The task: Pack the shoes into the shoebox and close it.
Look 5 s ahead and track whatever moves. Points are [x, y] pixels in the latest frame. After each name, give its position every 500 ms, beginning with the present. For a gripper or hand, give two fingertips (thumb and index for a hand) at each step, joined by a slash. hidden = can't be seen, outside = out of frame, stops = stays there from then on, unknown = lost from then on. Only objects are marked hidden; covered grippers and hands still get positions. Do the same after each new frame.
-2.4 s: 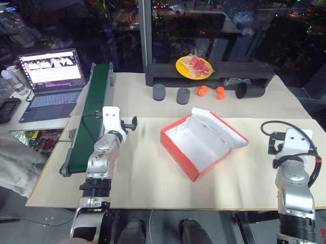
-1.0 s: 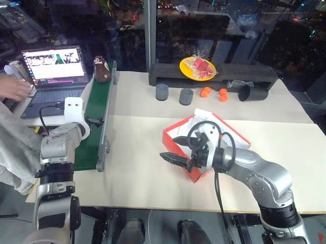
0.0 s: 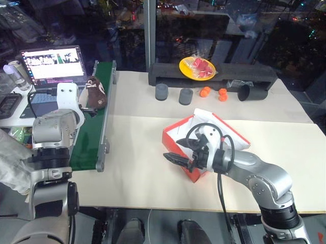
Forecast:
brown shoe with white laces: [96, 93] [92, 108] [93, 114] [113, 110] [147, 101] [175, 96] [186, 106] [197, 126] [206, 142] stops
left gripper: [77, 105]/[95, 113] [83, 114]/[98, 118] [85, 115]/[96, 118] [106, 111]/[114, 114] [140, 104]/[146, 107] [168, 98]/[172, 102] [168, 109]/[174, 114] [164, 123]/[171, 132] [161, 136]/[169, 147] [129, 119]/[144, 125] [97, 103]/[120, 103]
right gripper: [176, 142]/[163, 155] [176, 143]/[163, 156] [176, 142]/[163, 155] [177, 129]/[167, 139] [178, 106]/[172, 113] [181, 90]/[177, 93] [188, 100]/[187, 104] [191, 117]/[192, 121] [193, 131]/[196, 136] [187, 123]/[181, 131] [181, 115]/[166, 126]

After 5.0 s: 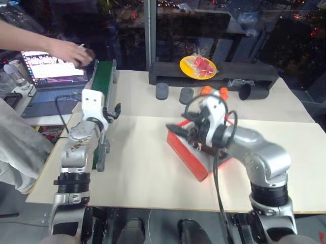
brown shoe with white laces: [84, 57] [100, 66] [101, 78] [98, 90] [95, 104] [102, 96] [146, 94] [173, 95] [196, 91] [206, 142] [200, 156]
left gripper: [97, 103]/[120, 103] [89, 110]/[112, 112] [85, 114]/[109, 116] [84, 115]/[106, 117] [84, 117]/[105, 120] [95, 105]/[111, 108] [138, 102]/[153, 107] [162, 103]/[179, 114] [155, 117]/[170, 129] [151, 138]/[161, 155] [153, 139]/[163, 155]
right gripper: [181, 115]/[166, 126] [178, 133]/[165, 148] [175, 136]/[163, 152] [175, 137]/[163, 154] [176, 137]/[163, 154] [178, 126]/[164, 139] [176, 101]/[168, 108] [178, 90]/[175, 94] [205, 88]/[201, 92] [209, 130]/[207, 136] [195, 139]/[196, 145]

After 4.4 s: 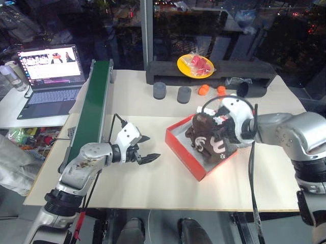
brown shoe with white laces: [205, 140] [208, 145] [209, 145] [210, 145] [210, 145] [210, 145] [211, 144] [216, 139] [222, 134] stops
brown shoe with white laces: [208, 138] [200, 156] [202, 157] [203, 157] [203, 157] [203, 157] [202, 155] [204, 144] [207, 136] stops
red shoebox with hinged lid: [207, 144] [208, 148] [210, 148] [211, 148] [211, 148] [211, 148] [212, 147] [220, 140] [228, 135] stops
left gripper: [150, 138]/[160, 155] [152, 139]/[163, 155] [154, 138]/[164, 155] [156, 138]/[166, 154] [158, 138]/[167, 154] [158, 138]/[168, 155] [156, 138]/[167, 154] [156, 137]/[167, 153] [157, 137]/[167, 153] [157, 137]/[168, 154] [159, 140]/[170, 156]
right gripper: [214, 127]/[211, 133] [187, 142]/[190, 148] [229, 125]/[220, 133] [247, 128]/[236, 135] [233, 153]/[228, 161] [224, 169]/[220, 179] [218, 173]/[216, 182] [209, 159]/[208, 165] [204, 145]/[201, 152] [210, 126]/[206, 130] [252, 118]/[248, 130]

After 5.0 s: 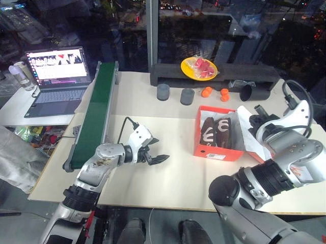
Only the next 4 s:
brown shoe with white laces: [223, 133] [220, 132] [218, 133] [216, 133] [218, 132] [220, 131] [225, 132] stops
red shoebox with hinged lid: [230, 134] [227, 133] [225, 133] [223, 133] [220, 130] [217, 128] [220, 128] stops
white handheld controller: hidden [3, 201] [38, 179] [70, 163] hidden hidden hidden hidden [18, 106]
left gripper: [159, 140]/[170, 156] [159, 139]/[170, 155] [159, 138]/[170, 153] [159, 136]/[170, 152] [160, 136]/[170, 152] [160, 135]/[170, 151] [157, 132]/[168, 147] [142, 126]/[159, 136] [125, 121]/[147, 127]
right gripper: [252, 118]/[248, 130] [271, 159]/[267, 165] [261, 156]/[258, 162] [253, 153]/[250, 159] [235, 135]/[234, 142] [217, 118]/[217, 125] [222, 117]/[219, 125] [248, 120]/[257, 125] [280, 131]/[305, 132]
hand on the right: outside outside outside [146, 174]/[79, 141] outside outside outside outside [102, 124]/[47, 189]

